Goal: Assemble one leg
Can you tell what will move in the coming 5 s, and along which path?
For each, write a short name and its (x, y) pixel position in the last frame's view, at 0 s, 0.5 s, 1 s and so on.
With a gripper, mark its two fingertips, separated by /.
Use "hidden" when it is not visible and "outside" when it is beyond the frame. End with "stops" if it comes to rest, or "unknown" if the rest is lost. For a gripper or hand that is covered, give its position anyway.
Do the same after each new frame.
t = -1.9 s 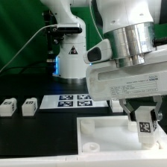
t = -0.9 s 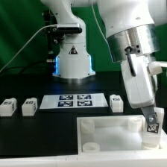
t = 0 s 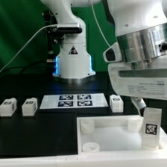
white table leg with tags: (152, 128) (152, 128) (151, 128) (150, 128) (150, 128) (150, 128) (150, 128) (147, 128) (149, 129) (150, 129) (152, 129)
gripper: (148, 117)/outside (142, 122)/outside (147, 122)/(165, 122) (151, 121)/(162, 124) (156, 121)/(165, 128) (136, 121)/(166, 127) (136, 125)/(164, 126) (145, 124)/(159, 127) (155, 125)/(162, 131) (150, 123)/outside (135, 125)/outside

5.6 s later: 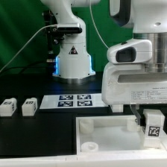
gripper: (141, 126)/outside (147, 125)/(164, 127) (148, 125)/(158, 131) (145, 123)/(163, 133) (140, 125)/outside (138, 128)/outside (146, 126)/(163, 127) (146, 126)/(161, 130) (153, 125)/(158, 131) (154, 125)/(153, 131) (152, 122)/(158, 132)

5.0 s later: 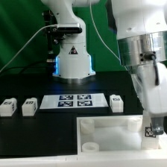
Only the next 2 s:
gripper: (152, 122)/(158, 132) (156, 109)/(165, 117) stops

